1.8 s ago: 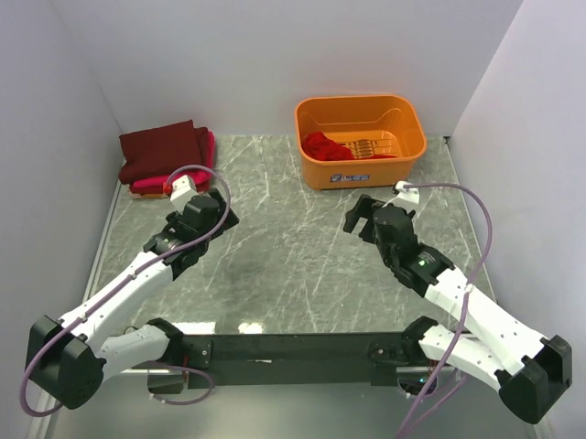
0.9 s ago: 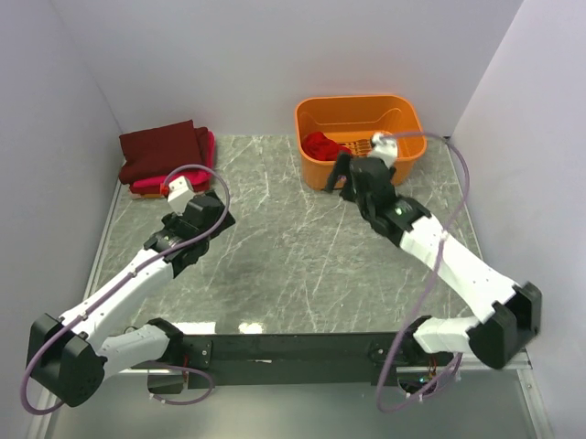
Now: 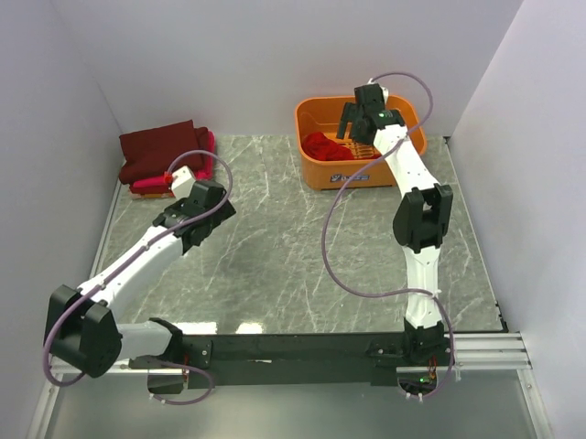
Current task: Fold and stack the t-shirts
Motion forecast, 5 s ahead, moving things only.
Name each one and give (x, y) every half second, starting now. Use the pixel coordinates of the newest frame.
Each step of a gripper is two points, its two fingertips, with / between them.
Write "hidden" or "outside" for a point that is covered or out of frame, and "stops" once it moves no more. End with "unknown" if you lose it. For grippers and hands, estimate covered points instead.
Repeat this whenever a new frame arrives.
red t-shirt: (333, 152) (333, 152) (333, 152) (333, 152) (331, 152) (330, 152) (333, 140) (340, 125) (317, 124) (315, 238) (327, 278)
robot's left gripper: (197, 225)/(224, 208) (198, 225)/(225, 208) (199, 227)/(226, 211) (199, 227)/(226, 211) (199, 228)/(225, 211) (199, 228)/(225, 211) (198, 224)/(224, 207) (198, 220)/(225, 203) (196, 222)/(222, 203) (195, 240)/(220, 221) (228, 274)/(255, 262)
robot's right gripper: (343, 138)/(370, 144) (328, 154)/(353, 158) (316, 162)/(340, 167) (311, 171)/(334, 175) (323, 179)/(323, 179) (322, 166)/(322, 166) (329, 115)/(329, 115) (329, 76)/(329, 76) (314, 55)/(314, 55) (334, 161)/(334, 161) (399, 231)/(399, 231)

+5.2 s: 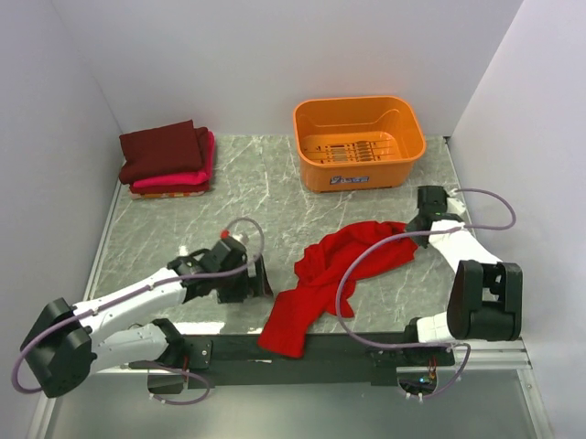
red t-shirt: (334, 276) (343, 273) (343, 271) (328, 262) (313, 262) (309, 262) (308, 257) (313, 227) (299, 186) (258, 206) (293, 265)
robot's left gripper: (243, 299)/(271, 294) (258, 319)/(285, 322) (271, 325)/(271, 325) (214, 252)/(214, 252) (206, 247)/(206, 247) (207, 248)/(207, 248) (206, 245)/(206, 245) (197, 176)/(197, 176) (140, 128)/(140, 128) (41, 111)/(41, 111) (210, 138)/(210, 138)
robot's right gripper: (413, 236)/(414, 237) (421, 219)/(436, 240) (421, 215)/(437, 237) (390, 236)/(411, 251) (361, 291)/(384, 300) (363, 316)/(379, 321) (370, 293)/(370, 293) (400, 183)/(400, 183) (453, 149)/(453, 149) (516, 173)/(516, 173) (424, 177)/(424, 177)

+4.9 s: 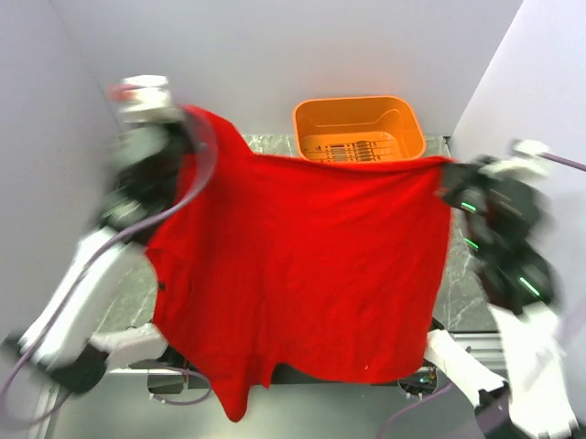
red t-shirt: (293, 263) (290, 279) (292, 277) (290, 280) (290, 288) (291, 293) stops
robot's left gripper: (187, 112)/(187, 112) (236, 182)/(236, 182) (237, 180)/(237, 180) (231, 205)/(231, 205) (225, 231)/(225, 231) (223, 251)/(223, 251) (219, 284)/(245, 281) (232, 250)/(262, 242) (246, 262)/(273, 257) (256, 280)/(285, 282) (261, 292)/(289, 298)
robot's right gripper: (443, 162)/(443, 162) (395, 218)/(395, 218) (394, 203)/(394, 203) (397, 213)/(397, 213) (402, 225)/(402, 225) (404, 228)/(404, 228) (397, 256)/(410, 262) (379, 232)/(403, 244) (370, 238)/(392, 250) stops

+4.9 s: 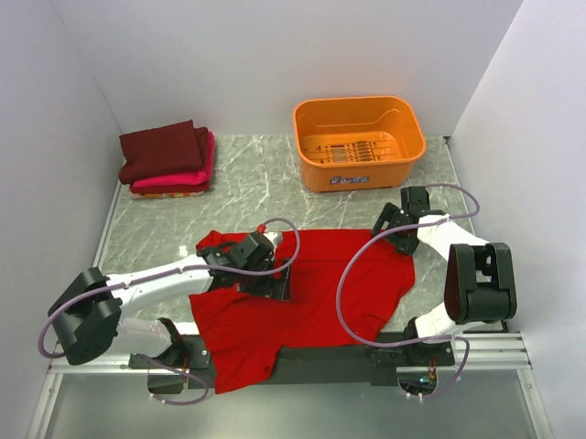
red t-shirt: (291, 295) (291, 295) (291, 295) (291, 295) (291, 295) (291, 286) (292, 268) (293, 261) (293, 261) (294, 261) (298, 263)
robot's left gripper: (262, 292)/(289, 298) (250, 272)/(280, 273) (260, 265)/(289, 268) (284, 281)/(311, 289) (249, 245)/(278, 242) (227, 239)/(253, 229) (230, 211)/(255, 201) (229, 206)/(254, 197) (232, 223)/(259, 214) (230, 244)/(256, 233) (230, 244)/(255, 231)
robot's right gripper: (373, 237)/(395, 250) (375, 239)/(398, 251) (375, 240)/(398, 252) (376, 239)/(399, 251) (378, 233)/(401, 246) (381, 228)/(403, 241) (384, 218)/(406, 230) (391, 217)/(413, 229) (367, 245)/(393, 254) (332, 272)/(359, 279) (391, 275)/(413, 297)

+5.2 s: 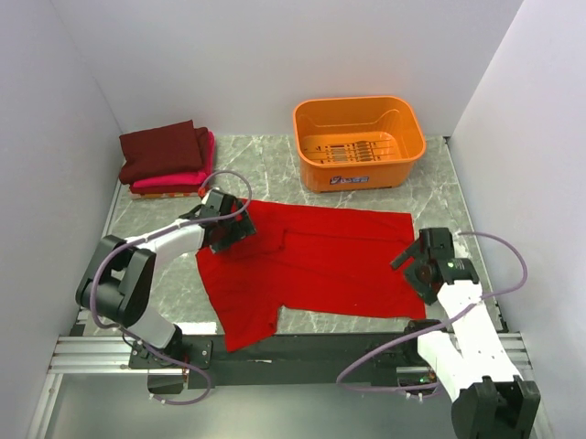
red t-shirt: (300, 264) (300, 264) (303, 254) (302, 251) (302, 251) (302, 251) (302, 251) (302, 250) (304, 246) (305, 245) (302, 240)
robot's left gripper: (228, 245)/(253, 232) (231, 227)/(257, 216) (232, 223)/(257, 212) (227, 222)/(253, 212) (218, 287)/(247, 274) (225, 333)/(244, 324) (238, 333)/(238, 333) (245, 324)/(245, 324) (251, 306)/(251, 306) (254, 285)/(254, 285) (250, 255)/(250, 255)
robot's right gripper: (395, 270)/(417, 293) (384, 246)/(409, 261) (382, 229)/(406, 241) (381, 228)/(405, 241) (394, 225)/(419, 242) (404, 229)/(427, 248) (414, 261)/(429, 288) (402, 280)/(414, 306) (407, 289)/(407, 289) (408, 279)/(408, 279) (399, 256)/(399, 256)

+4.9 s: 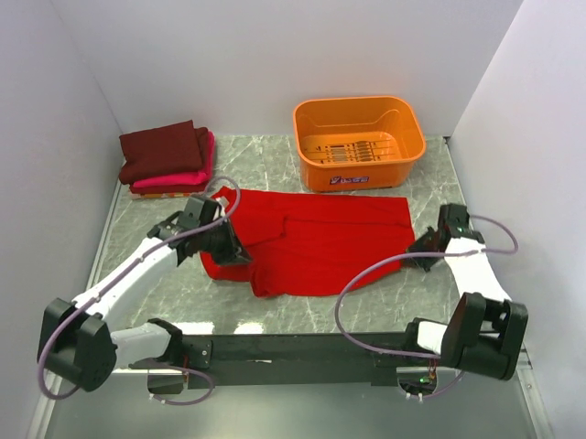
red t-shirt: (302, 241) (300, 233) (302, 229) (302, 226) (304, 226) (305, 226) (311, 225) (313, 220) (308, 218) (296, 225) (293, 234)
robot's left gripper: (251, 259)/(251, 259) (251, 235)/(251, 235) (244, 223)/(244, 223) (237, 213)/(237, 213) (229, 203)/(251, 187) (242, 233)/(266, 220) (256, 234)/(280, 222) (258, 217)/(283, 207) (235, 217)/(260, 205) (222, 240)/(245, 226) (208, 252)/(232, 236)
robot's right gripper: (401, 261)/(401, 261) (399, 239)/(399, 239) (399, 231)/(399, 231) (404, 230)/(404, 230) (398, 221)/(410, 235) (419, 195)/(439, 215) (419, 202)/(439, 222) (408, 205)/(429, 223) (370, 222)/(392, 235) (368, 244)/(391, 257) (370, 256)/(393, 269)

